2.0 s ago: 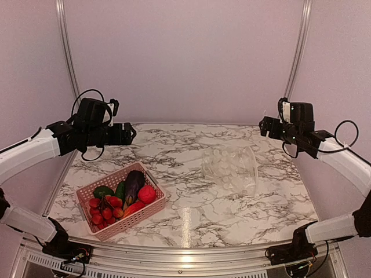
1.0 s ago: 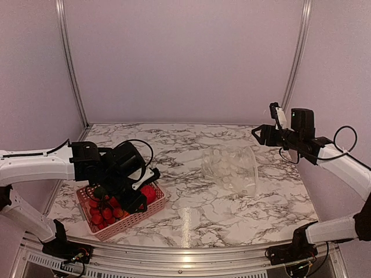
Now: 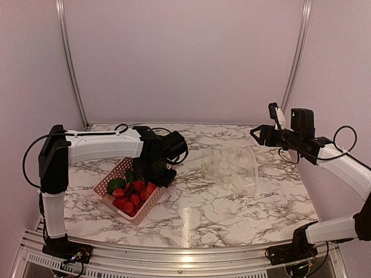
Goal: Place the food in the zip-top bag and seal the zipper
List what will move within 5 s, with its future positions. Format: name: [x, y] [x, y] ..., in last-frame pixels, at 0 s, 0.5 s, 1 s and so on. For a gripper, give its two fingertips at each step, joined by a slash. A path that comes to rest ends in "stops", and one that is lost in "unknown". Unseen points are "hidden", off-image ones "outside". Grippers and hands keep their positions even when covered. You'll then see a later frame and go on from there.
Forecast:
pink plastic basket: [134, 186] [146, 172] stops
clear zip-top bag: [232, 169] [232, 169] [232, 169] [224, 169] [211, 169] [204, 168] [205, 157] [211, 138] [211, 140] [217, 164] [223, 185]
round green vegetable: [117, 186] [130, 174] stops
green cucumber: [129, 178] [141, 166] stops
purple eggplant: [140, 170] [147, 156] stops
bunch of red berries: [129, 197] [148, 178] stops
long red-orange vegetable: [151, 188] [166, 169] stops
robot's left gripper: [162, 184]/[163, 184] [170, 148]/[184, 149] [166, 141]/[180, 145] [168, 147]/[182, 151] [166, 146]/[180, 151] [168, 146]/[182, 150] [173, 149]/[188, 151] [199, 130]/[223, 132] [198, 135]/[207, 136] [203, 132]/[203, 132] [193, 165]/[206, 170]
robot's right gripper: [251, 132]/[261, 133] [252, 135]/[262, 137] [268, 150]/[277, 153] [261, 161]/[269, 163] [234, 160]/[242, 162] [218, 158]/[224, 159] [224, 158]/[224, 158] [223, 119]/[223, 119] [218, 127]/[218, 127] [210, 131]/[218, 132] [218, 141]/[225, 142]

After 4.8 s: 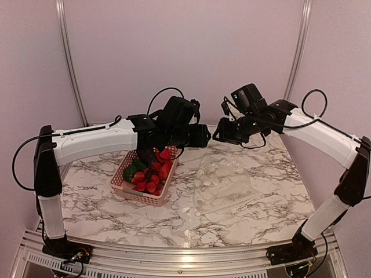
clear zip-top bag: [223, 185] [223, 185] [223, 185] [223, 185] [220, 154] [204, 143] [195, 136] [197, 135] [211, 131] [238, 124] [246, 139]
robot's left gripper: [198, 138]/[210, 138] [220, 189]/[229, 204] [227, 199]/[233, 210] [223, 201]/[225, 206] [217, 163]/[217, 163] [200, 128]/[200, 128] [197, 132]/[197, 132] [201, 129]/[201, 129] [198, 132]/[206, 130] [179, 124]/[198, 121] [130, 114]/[154, 112]
robot's right gripper: [214, 137]/[221, 138] [235, 150]/[242, 151] [247, 146]/[254, 147] [247, 143]/[254, 145] [256, 109]/[265, 111] [226, 113]/[234, 115] [207, 121]/[216, 123] [211, 122]/[217, 123] [223, 121]/[223, 121] [251, 108]/[252, 108] [232, 141]/[232, 141]

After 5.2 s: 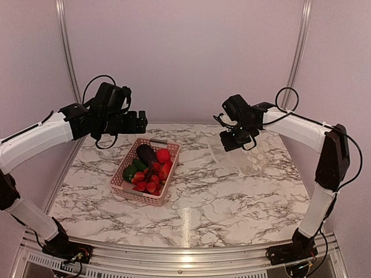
clear zip-top bag: [239, 155] [235, 157] [234, 157] [233, 159] [233, 159] [233, 159] [229, 154] [222, 149] [214, 143] [211, 145] [213, 150]
round green vegetable: [130, 174] [130, 174] [130, 174] [129, 173] [128, 170] [129, 159] [137, 138] [168, 123] [198, 137] [197, 138] [200, 139]
robot's left gripper: [122, 123]/[146, 122] [122, 148]/[139, 146] [123, 168]/[139, 165] [122, 177]/[138, 172] [124, 176]/[140, 172] [124, 167]/[136, 164] [131, 142]/[143, 138] [164, 130]/[174, 125] [193, 144]/[203, 141] [191, 146]/[201, 141] [198, 145]/[206, 135]
robot's right gripper: [228, 146]/[228, 146] [226, 147]/[226, 147] [226, 146]/[226, 146] [225, 149]/[225, 149] [225, 149]/[225, 149] [225, 149]/[225, 149] [222, 143]/[222, 143] [218, 138]/[218, 138] [213, 130]/[213, 130] [209, 131]/[209, 131] [206, 131]/[206, 131]

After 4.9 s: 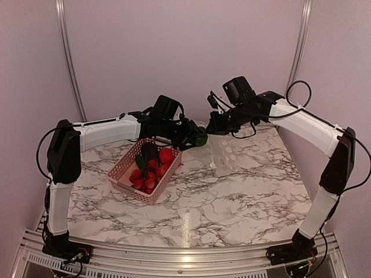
clear zip-top bag: [213, 149] [212, 152] [210, 146] [209, 144] [217, 124] [242, 125] [240, 156] [236, 155] stops
round green vegetable: [198, 137] [212, 154] [221, 170] [219, 167] [214, 145] [252, 143] [253, 165] [252, 166] stops
robot's left gripper: [196, 145]/[204, 136] [197, 141]/[210, 123] [182, 112]/[196, 94] [186, 136]/[187, 136] [207, 109]/[207, 108] [185, 126]/[205, 117] [151, 123]/[173, 117] [133, 136]/[145, 129] [132, 160]/[142, 154] [134, 160]/[142, 155] [135, 165]/[142, 160]
robot's right gripper: [207, 131]/[207, 131] [209, 128]/[209, 128] [215, 125]/[215, 125] [213, 125]/[213, 125] [230, 110]/[231, 110] [248, 103]/[249, 103] [233, 144]/[234, 144] [229, 142]/[229, 142] [229, 141]/[229, 141] [230, 141]/[230, 141] [231, 139]/[231, 139]

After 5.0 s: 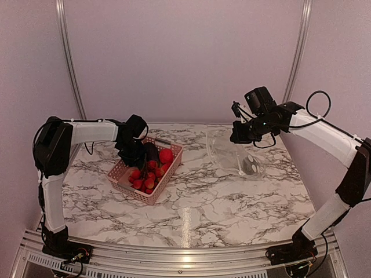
clear zip-top bag: [234, 155] [234, 155] [232, 154] [218, 149] [207, 144] [204, 143] [205, 146] [205, 143] [200, 139] [201, 139] [219, 136]
round green vegetable: [250, 166] [250, 166] [248, 166] [232, 166] [212, 163] [208, 162] [211, 164] [214, 158] [206, 158] [208, 162] [226, 157]
green cucumber: [141, 164] [140, 162] [142, 142] [156, 112] [191, 107] [200, 123] [203, 135] [208, 150] [201, 152] [203, 155] [222, 150]
robot's left gripper: [136, 165]/[143, 160] [136, 167]/[143, 163] [133, 131]/[141, 127] [153, 98]/[161, 94] [188, 98]/[197, 96] [193, 114]/[202, 110] [196, 129]/[202, 123] [195, 137]/[212, 123] [191, 123]/[210, 109] [180, 99]/[202, 89] [131, 89]/[154, 84]
robot's right gripper: [231, 139]/[231, 139] [231, 139]/[231, 139] [231, 138]/[231, 138] [222, 128]/[222, 128] [216, 124]/[216, 124] [212, 119]/[213, 119] [211, 121]/[211, 121] [212, 119]/[212, 119] [211, 108]/[211, 108] [211, 117]/[211, 117] [233, 113]/[233, 114]

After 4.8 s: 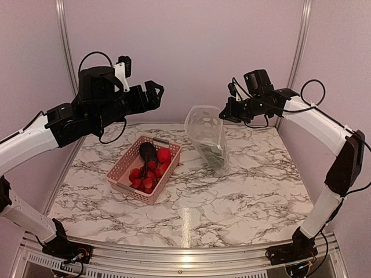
clear zip-top bag: [208, 139] [236, 132] [235, 141] [234, 145] [233, 146] [233, 148] [233, 150] [233, 151] [233, 151] stops
round green vegetable: [216, 160] [242, 152] [245, 160] [246, 163] stops
green cucumber: [211, 153] [239, 145] [242, 153] [242, 157] [242, 158] [241, 158] [240, 159] stops
purple eggplant: [148, 154] [148, 154] [148, 154] [148, 154] [148, 154] [148, 154] [148, 154] [148, 154] [148, 154] [146, 151] [154, 132]
robot's left gripper: [138, 95]/[164, 89] [135, 98]/[156, 96] [134, 115]/[156, 107] [128, 117]/[152, 111] [138, 126]/[154, 124] [137, 145]/[152, 141] [137, 153]/[153, 149] [138, 154]/[153, 149] [140, 156]/[156, 150] [139, 154]/[153, 150] [142, 129]/[156, 124]
robot's right gripper: [221, 116]/[221, 116] [249, 111]/[249, 111] [244, 124]/[244, 124] [241, 123]/[241, 123] [240, 124]/[240, 124] [238, 131]/[238, 131] [239, 132]/[239, 132] [239, 134]/[239, 134] [238, 134]/[238, 134] [236, 134]/[236, 134] [233, 135]/[233, 135]

